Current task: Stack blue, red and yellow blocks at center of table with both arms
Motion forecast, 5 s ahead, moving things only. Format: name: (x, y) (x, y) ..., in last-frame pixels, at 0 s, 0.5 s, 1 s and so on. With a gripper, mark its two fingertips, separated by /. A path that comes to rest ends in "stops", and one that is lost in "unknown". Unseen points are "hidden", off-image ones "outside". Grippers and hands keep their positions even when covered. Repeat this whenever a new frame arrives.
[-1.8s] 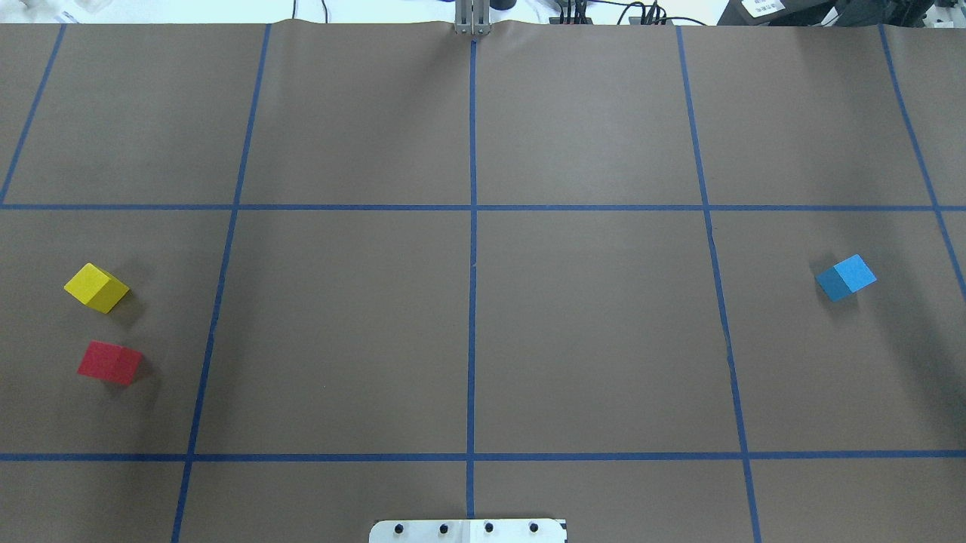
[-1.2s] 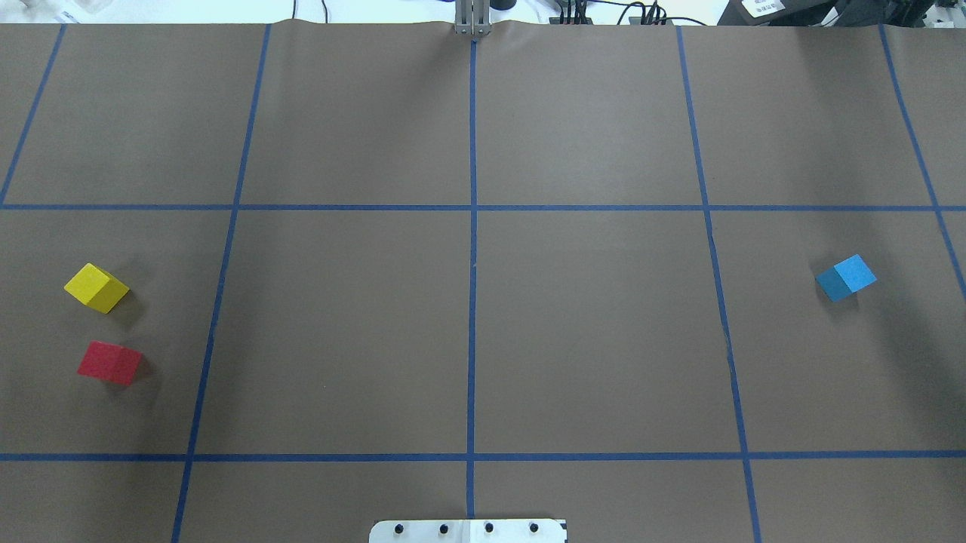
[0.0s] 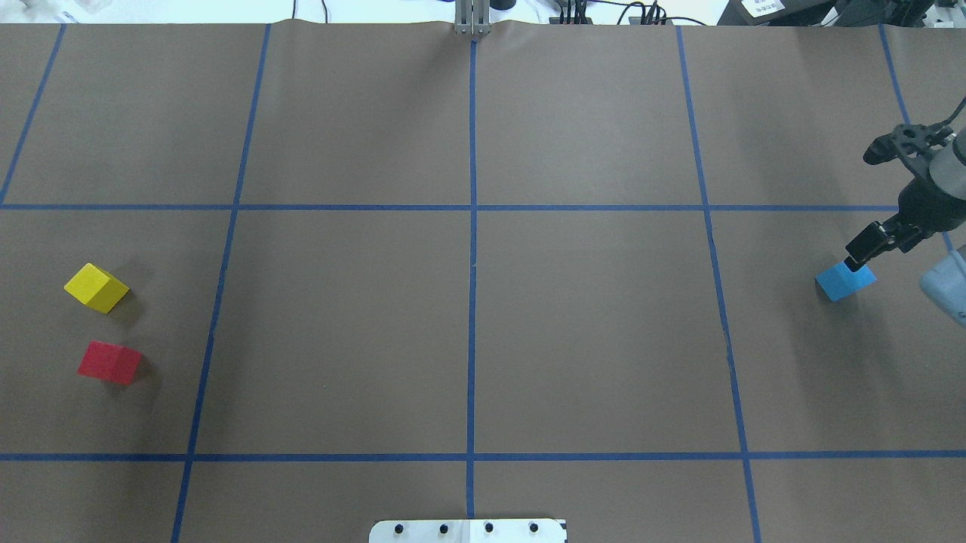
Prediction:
blue block: (845, 278) (845, 278) (845, 278) (801, 254) (718, 211) (605, 195) (546, 212) (490, 256) (472, 266) stops
robot's right gripper: (852, 268)/(901, 250) (841, 287)/(888, 269) (830, 288)/(874, 271) (827, 277)/(853, 267) (756, 198)/(786, 191) (577, 197)/(610, 195) (491, 244)/(523, 243) (469, 263)/(500, 263) (456, 270)/(487, 271) (440, 259)/(494, 261) (496, 179)/(554, 188)

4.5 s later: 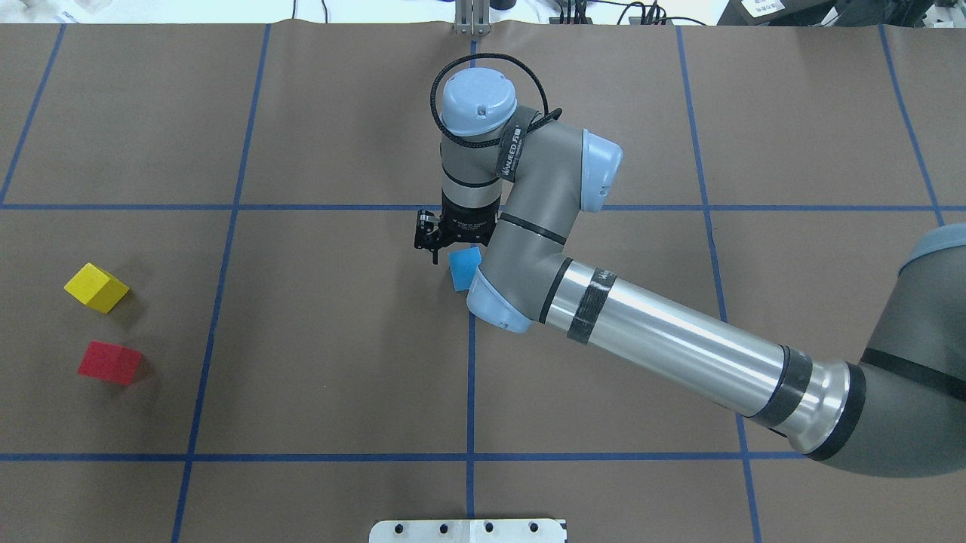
red block: (110, 362) (110, 362) (110, 362) (110, 362) (110, 362) (110, 362) (110, 362) (110, 362) (110, 362) (163, 342) (284, 294)
robot's left gripper: outside outside (6, 277)/(74, 272) (45, 350)/(111, 348) (51, 365)/(118, 365) (60, 362)/(124, 367) (77, 359)/(138, 366) (77, 359)/(138, 367) (95, 363)/(132, 368) (122, 362)/(158, 365) (276, 288)/(316, 288)
robot's right gripper: (440, 257)/(495, 259) (501, 176)/(559, 185) (635, 139)/(692, 141) (713, 140)/(769, 134) (719, 147)/(774, 141) (715, 153)/(770, 146) stops

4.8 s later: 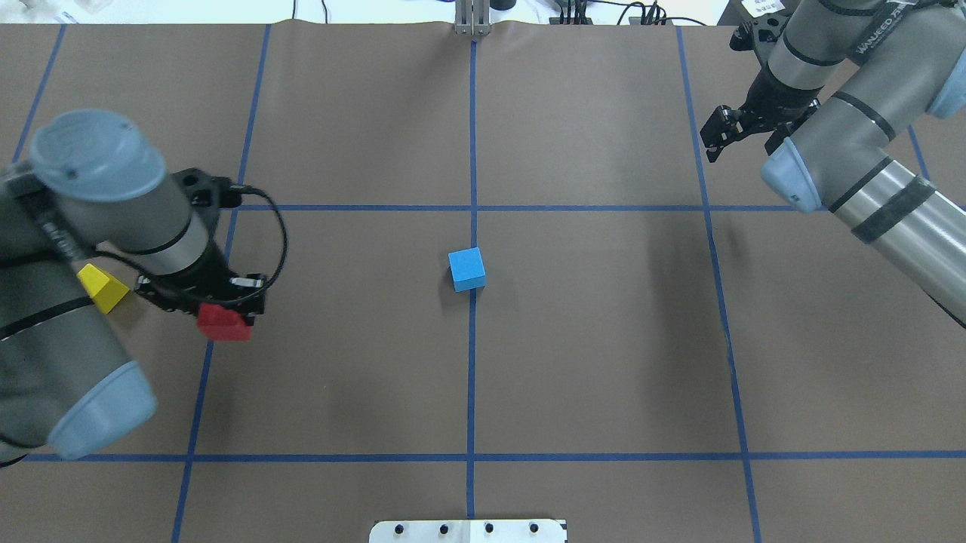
red block: (225, 318) (368, 259) (454, 237) (469, 252) stops
robot's left gripper: (206, 319)/(245, 321) (364, 253)/(402, 250) (439, 240)/(474, 236) (452, 257)/(485, 254) (452, 259)/(485, 256) (450, 258)/(483, 255) (436, 249)/(494, 244) (399, 212)/(461, 204) (245, 191)/(309, 192) (128, 233)/(187, 246) (84, 257)/(132, 285)
robot's right gripper: (711, 159)/(765, 152) (742, 148)/(796, 141) (844, 124)/(901, 115) (945, 135)/outside outside outside outside outside outside outside outside

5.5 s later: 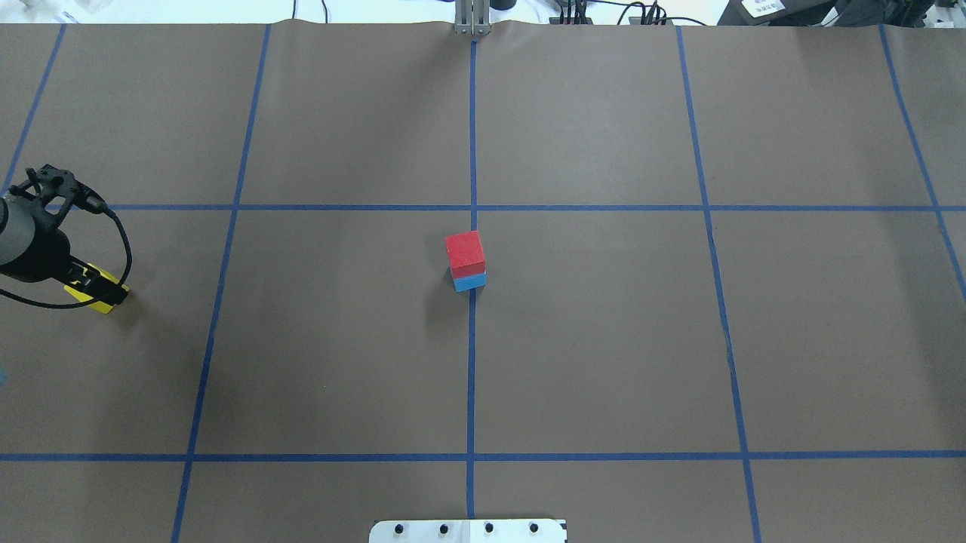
yellow block: (97, 287) (97, 287) (97, 287) (98, 289) (98, 277) (168, 237) (317, 213) (408, 213) (441, 220) (457, 230) (464, 240)
robot's left gripper: (75, 268)/(121, 297) (75, 271)/(120, 299) (71, 274)/(115, 302) (81, 271)/(122, 298) (90, 269)/(115, 285) (152, 215)/(184, 229) (309, 207)/(348, 211) (399, 210)/(437, 207) (424, 221)/(461, 214) (439, 232)/(475, 226) (447, 242)/(482, 236)

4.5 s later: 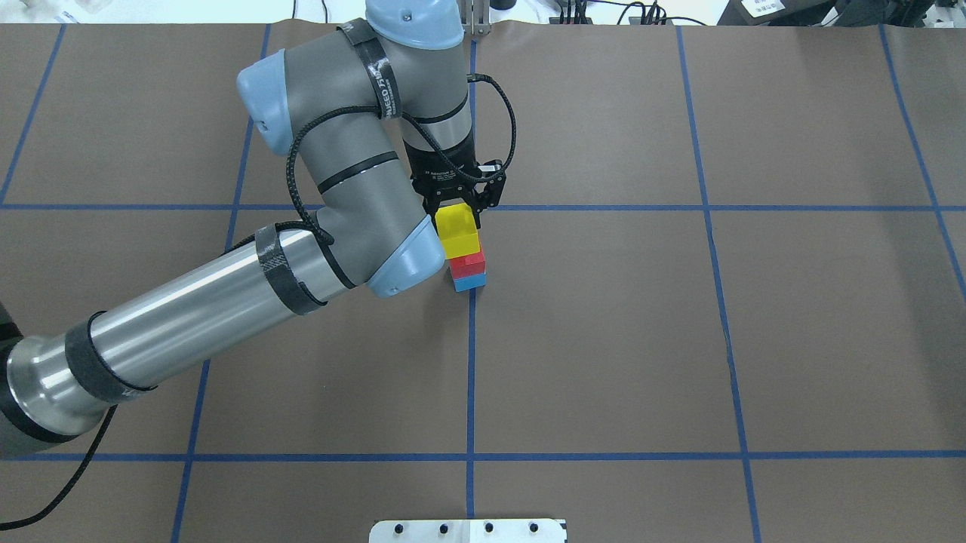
robot's left gripper: (440, 233)/(475, 226) (447, 243)/(482, 237) (445, 244)/(480, 238) (445, 244)/(479, 238) (447, 243)/(481, 237) (446, 242)/(480, 236) (444, 241)/(483, 235) (433, 237)/(493, 226) (375, 208)/(437, 196) (162, 183)/(225, 187) outside

